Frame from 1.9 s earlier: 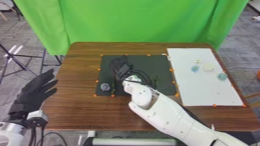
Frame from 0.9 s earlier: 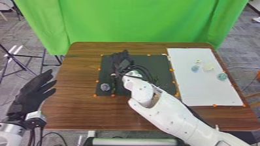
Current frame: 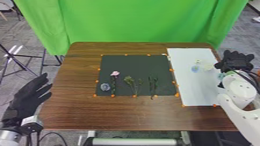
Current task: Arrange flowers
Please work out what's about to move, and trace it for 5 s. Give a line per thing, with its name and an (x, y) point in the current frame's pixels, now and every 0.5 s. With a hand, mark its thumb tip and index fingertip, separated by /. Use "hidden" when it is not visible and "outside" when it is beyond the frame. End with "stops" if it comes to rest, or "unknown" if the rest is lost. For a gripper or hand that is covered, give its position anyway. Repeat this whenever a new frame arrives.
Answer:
teal flower: (222, 77) hidden hidden hidden hidden (130, 68) (130, 70) (130, 71) stops
right hand: (215, 66)/(226, 52) (216, 79)/(223, 69) (218, 78)/(222, 72) (187, 75)/(188, 69) (155, 72)/(155, 65) (130, 70)/(128, 63) (130, 71)/(128, 64) (130, 72)/(129, 65) (130, 72)/(130, 63) (135, 65)/(136, 54) (172, 61)/(178, 49)

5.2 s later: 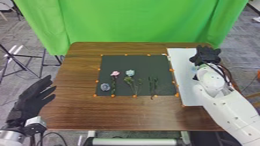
light blue flower: (195, 69) hidden hidden (156, 68) (148, 72) (139, 76) (137, 77) (139, 77) stops
right hand: (191, 60)/(198, 48) (191, 69)/(198, 59) (189, 71)/(192, 64) (169, 70)/(169, 63) (148, 72)/(147, 65) (139, 75)/(138, 69) (138, 77)/(136, 71) (139, 76)/(138, 68) (145, 73)/(147, 63) (172, 68)/(180, 53) (197, 69)/(203, 60)

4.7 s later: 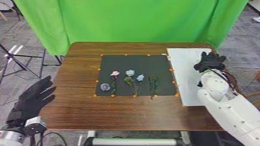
small white daisy: (197, 62) (197, 62) hidden hidden (197, 62) (197, 62) hidden hidden hidden hidden (185, 78)
right hand: (195, 67)/(203, 54) (199, 71)/(204, 63) (180, 70)/(181, 63) (164, 70)/(164, 62) (156, 70)/(154, 62) (160, 69)/(161, 58) (170, 64)/(175, 50) (181, 63)/(186, 50) (188, 67)/(191, 59) (187, 72)/(190, 63) (187, 78)/(189, 69)

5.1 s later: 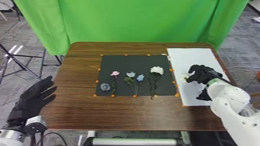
small white daisy: (185, 78) (181, 80) (171, 83) (164, 85) stops
left hand: (55, 96)/(56, 87) (55, 96)/(56, 87) (55, 96)/(56, 87) (55, 96)/(56, 87) (54, 95)/(55, 86) (49, 91)/(48, 81) (48, 87)/(44, 76) (54, 86)/(50, 75) (59, 84)/(56, 73) (63, 83)/(61, 73) (64, 85)/(62, 75)
right hand: (187, 80)/(189, 72) (180, 81)/(183, 75) (171, 82)/(174, 76) (166, 83)/(168, 77) (172, 78)/(172, 69) (183, 70)/(183, 56) (184, 73)/(188, 65) (183, 75)/(186, 67) (181, 77)/(184, 69) (179, 79)/(181, 71) (178, 78)/(180, 70)

